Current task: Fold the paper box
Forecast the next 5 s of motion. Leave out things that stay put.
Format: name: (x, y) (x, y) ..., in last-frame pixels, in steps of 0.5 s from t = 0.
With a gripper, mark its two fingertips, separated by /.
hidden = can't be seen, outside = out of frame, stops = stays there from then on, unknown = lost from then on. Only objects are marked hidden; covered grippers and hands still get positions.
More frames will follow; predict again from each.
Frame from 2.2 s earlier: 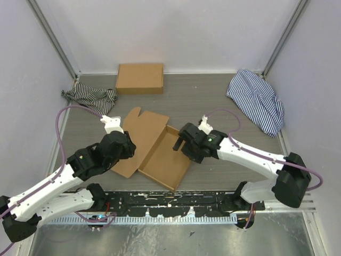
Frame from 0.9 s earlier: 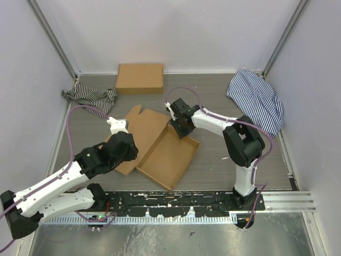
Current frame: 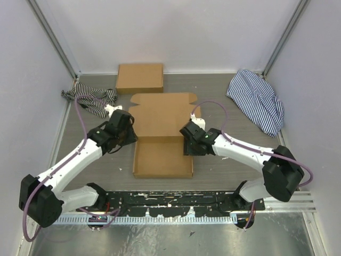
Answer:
brown cardboard box with hinged lid: (164, 134) (165, 139) (165, 139) (165, 140) (165, 143) (163, 147) (166, 150) (168, 152) (168, 154) (168, 154) (167, 152)
robot's left gripper: (131, 139)/(136, 137) (116, 130)/(122, 125) (125, 128)/(130, 123) (132, 123)/(134, 121) (138, 120)/(140, 119) (145, 123)/(148, 123) (149, 126)/(151, 126) (149, 129)/(152, 128) (149, 129)/(150, 129) (141, 127)/(143, 127) (140, 127)/(141, 127)
robot's right gripper: (186, 153)/(195, 153) (193, 124)/(211, 129) (194, 123)/(209, 129) (193, 125)/(200, 128) (189, 122)/(194, 123) (184, 130)/(190, 129) (183, 133)/(191, 131) (181, 135)/(191, 132) (183, 134)/(192, 132) (187, 127)/(196, 126) (191, 122)/(192, 122)

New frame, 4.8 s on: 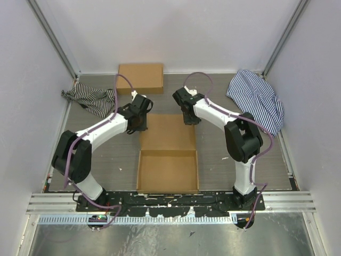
brown cardboard box with hinged lid: (168, 154) (166, 148) (170, 133) (170, 137) (170, 140) (171, 141) (171, 143) (172, 144) (174, 138) (176, 140) (177, 142)
robot's left gripper: (141, 128)/(142, 128) (136, 117)/(138, 117) (124, 104)/(128, 104) (126, 98)/(133, 97) (129, 101)/(135, 101) (129, 105)/(136, 105) (136, 106)/(137, 106) (137, 107)/(137, 107) (140, 103)/(140, 103) (141, 111)/(141, 111) (142, 113)/(142, 113)
robot's right gripper: (192, 124)/(195, 124) (194, 119)/(194, 119) (202, 107)/(202, 107) (200, 111)/(200, 111) (199, 113)/(199, 113) (201, 114)/(201, 114) (201, 115)/(201, 115) (198, 114)/(208, 111) (206, 97)/(220, 95) (211, 125)/(224, 123) (210, 122)/(223, 120)

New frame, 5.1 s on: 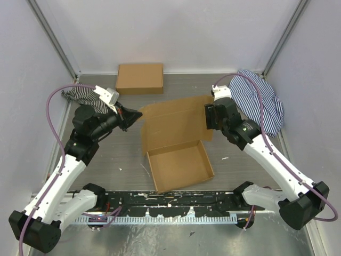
brown cardboard box with hinged lid: (178, 142) (178, 142) (177, 132) (177, 133) (174, 140) (173, 141) (172, 142) (167, 143) (164, 146) stops
robot's left gripper: (142, 113)/(142, 113) (142, 113)/(142, 113) (147, 98)/(147, 98) (150, 98)/(150, 98) (140, 114)/(146, 117) (123, 126)/(131, 127) (126, 137)/(131, 135) (132, 140)/(135, 139) (132, 144)/(136, 143) (122, 142)/(129, 140) (130, 140)/(132, 139)
robot's right gripper: (210, 119)/(223, 117) (208, 117)/(209, 117) (210, 117)/(211, 117) (212, 122)/(213, 122) (205, 126)/(205, 126) (207, 129)/(208, 129) (206, 129)/(207, 129) (199, 132)/(199, 132) (195, 135)/(196, 134) stops

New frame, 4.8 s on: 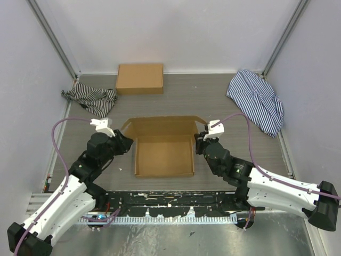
brown cardboard box with hinged lid: (164, 146) (162, 145) (160, 147) (157, 150) (153, 149) (151, 148) (152, 146) (152, 143) (149, 142) (146, 141) (143, 141)
robot's left gripper: (128, 140)/(132, 140) (133, 139)/(133, 139) (134, 143)/(134, 143) (133, 150)/(133, 150) (133, 151)/(133, 151) (133, 153)/(133, 153) (134, 154)/(134, 154) (135, 157)/(135, 157) (136, 159)/(136, 159) stops
robot's right gripper: (196, 134)/(196, 134) (194, 134)/(194, 134) (191, 136)/(191, 136) (187, 140)/(188, 140) (184, 138)/(185, 138) (182, 137)/(182, 137) (183, 136)/(184, 136) (183, 136)/(184, 136) (179, 135)/(179, 135) (176, 134)/(177, 134) (173, 134)/(173, 134)

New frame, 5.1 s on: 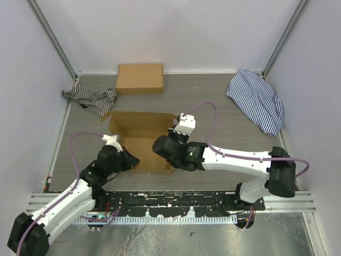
brown cardboard box with hinged lid: (142, 141) (140, 141) (135, 141) (138, 139) (160, 129) (169, 125) (171, 123) (166, 124) stops
robot's left gripper: (138, 160)/(138, 160) (139, 160)/(139, 160) (139, 160)/(139, 160) (140, 161)/(140, 161) (143, 139)/(144, 139) (126, 129)/(127, 129) (136, 126)/(141, 126) (131, 117)/(142, 117) (137, 106)/(148, 108) (144, 97)/(154, 99) (148, 100)/(148, 100)
robot's right gripper: (171, 133)/(172, 133) (167, 133)/(168, 133) (163, 132)/(163, 132) (165, 130)/(166, 130) (189, 127)/(189, 127) (202, 128)/(202, 128) (205, 121)/(206, 121) (202, 125)/(202, 125) (207, 127)/(207, 127) stops

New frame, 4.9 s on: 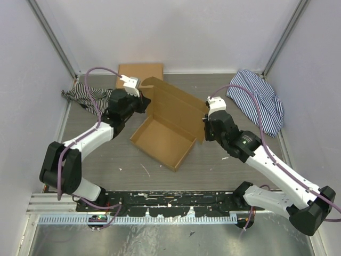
brown cardboard box with hinged lid: (168, 124) (167, 127) (169, 132) (172, 134) (177, 136) (180, 139) (180, 146) (178, 153) (178, 156) stops
robot's left gripper: (149, 99)/(149, 99) (141, 107)/(141, 107) (139, 121)/(139, 121) (138, 126)/(138, 126) (141, 127)/(141, 127) (145, 130)/(145, 130) (139, 130)/(144, 133) (122, 136)/(128, 136) (132, 136)/(138, 136) (135, 132)/(140, 132) (131, 143)/(136, 142)
robot's right gripper: (206, 128)/(207, 128) (204, 123)/(204, 123) (189, 119)/(194, 119) (197, 116)/(214, 113) (223, 104)/(234, 106) (210, 99)/(220, 100) (200, 109)/(207, 109) (203, 122)/(210, 121) (209, 127)/(217, 128) (212, 135)/(220, 135) (220, 139)/(229, 139)

